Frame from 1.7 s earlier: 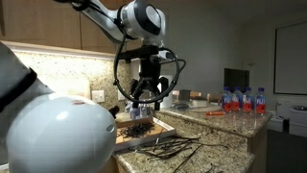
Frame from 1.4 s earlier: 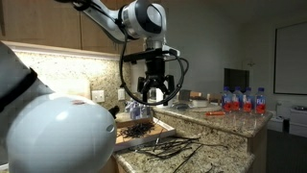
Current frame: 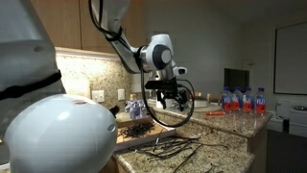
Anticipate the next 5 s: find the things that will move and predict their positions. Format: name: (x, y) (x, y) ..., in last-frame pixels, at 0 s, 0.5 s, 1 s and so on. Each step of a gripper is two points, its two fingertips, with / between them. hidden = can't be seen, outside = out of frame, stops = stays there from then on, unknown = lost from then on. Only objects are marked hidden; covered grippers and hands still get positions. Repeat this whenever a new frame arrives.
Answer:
gripper: (181, 111)/(166, 109) (173, 115)/(160, 114) (173, 134)/(159, 131) (180, 146)/(165, 142) (177, 150)/(164, 144) (177, 152)/(164, 145) (178, 148)/(165, 142) (176, 149)/(163, 144) (176, 148)/(163, 144) (174, 148)/(167, 146) (172, 148)/(170, 147)

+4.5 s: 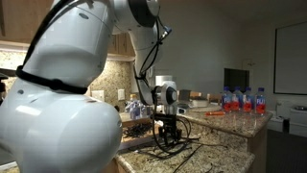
bundle of black zip ties: (169, 144) (167, 144) (167, 142) (167, 136) (166, 137) (164, 140) stops
black zip tie: (148, 154) (148, 156) (145, 158) stops
gripper: (174, 148)/(167, 146) (172, 148)/(170, 147) (172, 147)/(171, 147) (174, 131)/(173, 131) (168, 117)/(166, 117) (146, 107)/(145, 107) (141, 113)/(135, 114) (143, 114)/(133, 115) (150, 120)/(140, 119) (168, 129)/(157, 127) (179, 147)/(168, 142)

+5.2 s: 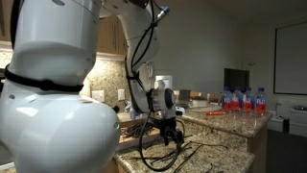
gripper: (179, 151)/(167, 146) (178, 154)/(168, 148) (176, 154)/(172, 151) (172, 153)/(171, 153) (170, 149)/(169, 148) (169, 136)/(168, 136) (166, 125)/(165, 125) (164, 111)/(163, 111) (166, 120)/(160, 119) (168, 134)/(157, 131) (168, 149)/(159, 143)

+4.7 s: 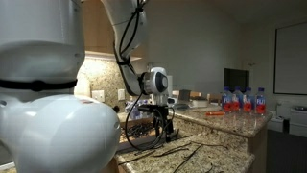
black zip tie: (177, 148) (177, 148) (177, 148) (176, 149) (175, 148) (174, 141) (172, 134) (164, 124) (148, 114) (141, 119) (140, 127)
gripper: (168, 142)/(159, 137) (169, 155)/(161, 147) (176, 156)/(168, 147) (179, 154)/(173, 148) (176, 150)/(174, 148) (176, 150)/(175, 149) (175, 140)/(175, 140) (169, 120)/(169, 120) (147, 109)/(146, 109) (144, 114)/(141, 113) (144, 112)/(137, 109)

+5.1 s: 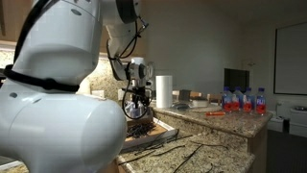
black zip tie: (188, 158) (188, 158) (188, 158) (188, 158) (188, 158) (187, 158) (186, 158) (185, 158) (178, 150) (165, 122) (139, 108)
gripper: (145, 111)/(137, 109) (151, 110)/(141, 108) (168, 120)/(156, 119) (182, 140)/(167, 137) (190, 157)/(174, 151) (191, 160)/(178, 154) (189, 157)/(183, 154) (188, 157)/(187, 156) (182, 150)/(180, 149) (169, 120)/(168, 120) (142, 106)/(141, 106)

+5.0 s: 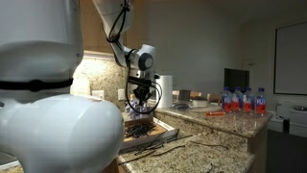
black zip tie: (139, 108) (138, 117) (137, 126) (137, 128) stops
gripper: (142, 106)/(141, 106) (135, 115)/(134, 114) (140, 117)/(134, 115) (148, 114)/(138, 111) (161, 125)/(150, 121) (164, 138)/(154, 133) (163, 151)/(153, 145) (159, 149)/(150, 142) (159, 149)/(150, 142) (157, 150)/(151, 145) (154, 148)/(153, 147)

